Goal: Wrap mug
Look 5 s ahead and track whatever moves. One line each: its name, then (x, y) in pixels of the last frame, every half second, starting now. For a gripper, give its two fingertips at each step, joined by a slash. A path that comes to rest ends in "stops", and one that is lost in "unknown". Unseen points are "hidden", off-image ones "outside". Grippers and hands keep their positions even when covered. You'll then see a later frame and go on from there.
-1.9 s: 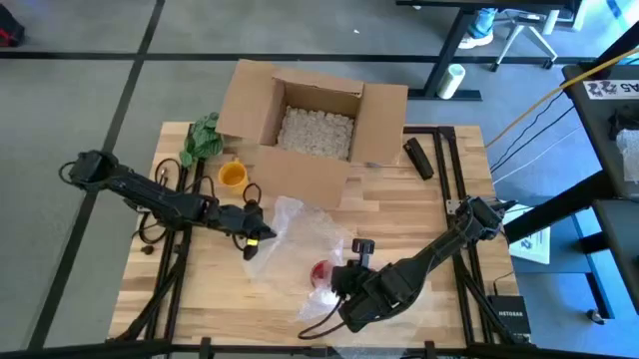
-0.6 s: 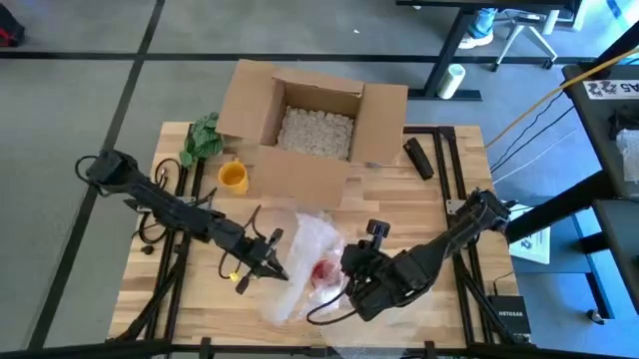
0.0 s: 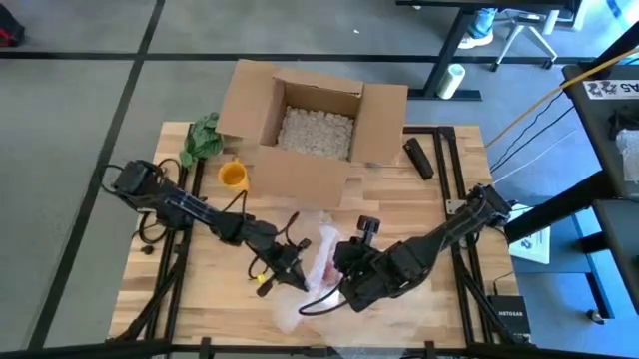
left gripper: (307, 292)/(309, 289) (308, 293)/(310, 290) (310, 286)/(312, 283) (310, 282)/(312, 279) (303, 286)/(305, 283) (307, 291)/(310, 288) (327, 271)/(329, 267) (320, 268)/(322, 264) (308, 270)/(310, 266) (303, 276)/(305, 273) (301, 277)/(303, 274)
right gripper: (332, 278)/(332, 265) (323, 269)/(323, 255) (316, 278)/(313, 267) (318, 282)/(316, 272) (318, 282)/(316, 272) (318, 280)/(316, 270) (323, 277)/(320, 267) (325, 277)/(322, 267) stops

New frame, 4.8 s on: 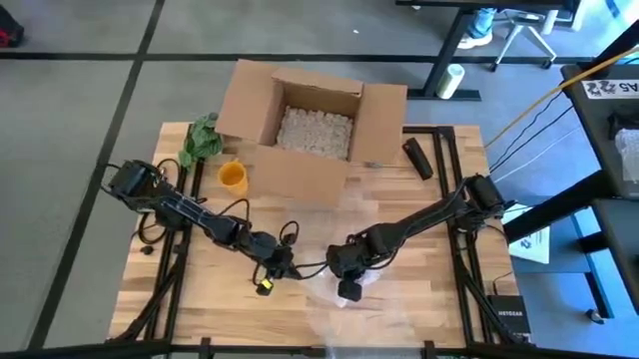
left gripper: (300, 279)/(302, 276) (304, 274)/(306, 271) (309, 268)/(310, 265) (307, 267)/(308, 264) (306, 266)/(307, 263) (306, 267)/(307, 264) (305, 268)/(306, 265) (303, 267)/(304, 264) (300, 267)/(302, 264) (297, 267)/(299, 264) (294, 276)/(297, 271)

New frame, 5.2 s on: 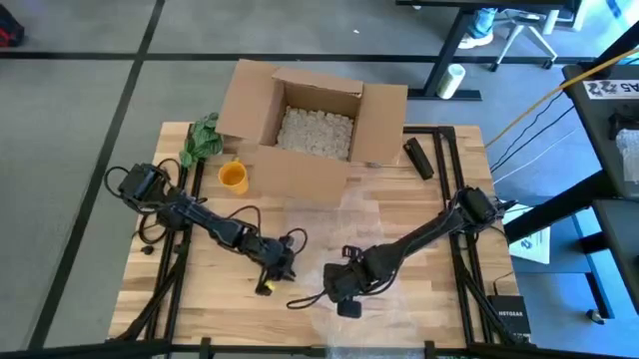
left gripper: (294, 281)/(297, 275) (298, 278)/(303, 265) (299, 274)/(303, 269) (308, 276)/(311, 271) (316, 282)/(318, 279) (316, 285)/(318, 282) (316, 286)/(318, 283) (316, 288)/(318, 285) (318, 287)/(321, 284) (330, 289)/(333, 285) (334, 290)/(337, 286)

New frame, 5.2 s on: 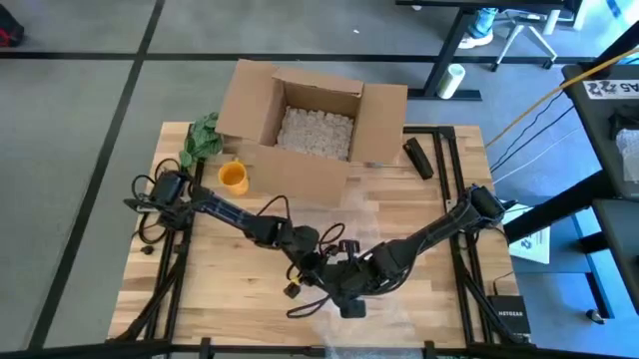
left gripper: (333, 290)/(336, 286) (327, 291)/(330, 288) (321, 292)/(324, 289) (312, 292)/(315, 289) (296, 290)/(299, 287) (291, 281)/(294, 278) (292, 281)/(295, 278) (293, 285)/(296, 282) (297, 288)/(300, 285) (301, 288)/(304, 285) (305, 284)/(308, 281)

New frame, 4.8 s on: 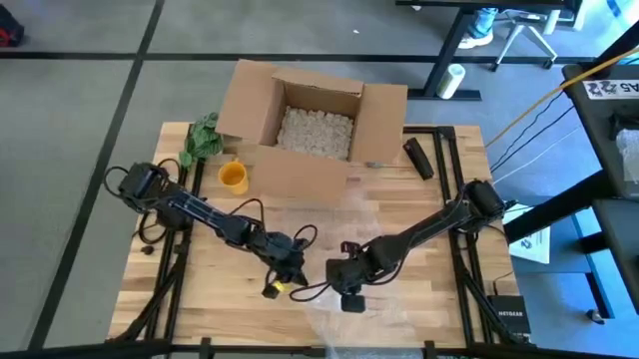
left gripper: (306, 286)/(309, 283) (305, 281)/(308, 278) (294, 285)/(299, 278) (288, 289)/(296, 275) (290, 291)/(296, 277) (290, 298)/(297, 282) (295, 299)/(299, 284) (302, 293)/(305, 288) (315, 293)/(318, 289) (315, 291)/(318, 287) (315, 288)/(318, 284)

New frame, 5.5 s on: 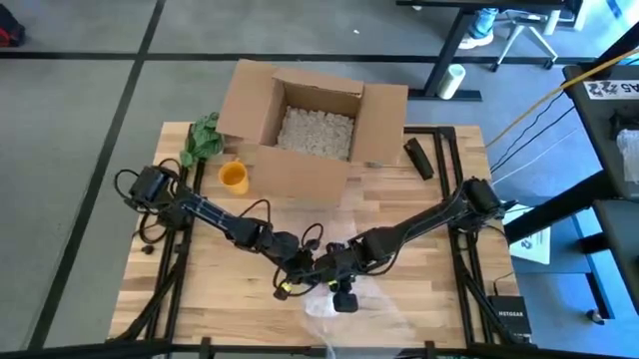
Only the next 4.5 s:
left gripper: (316, 285)/(318, 281) (311, 286)/(314, 282) (306, 287)/(309, 283) (315, 286)/(318, 280) (308, 286)/(312, 279) (299, 287)/(302, 279) (296, 278)/(297, 271) (293, 268)/(293, 263) (291, 263)/(291, 258) (291, 263)/(291, 259)
right gripper: (315, 281)/(313, 273) (311, 280)/(309, 272) (307, 278)/(305, 271) (310, 279)/(308, 271) (311, 278)/(309, 270) (313, 277)/(311, 268) (313, 276)/(312, 266) (314, 275)/(314, 264) (313, 274)/(313, 263) (308, 272)/(308, 261)

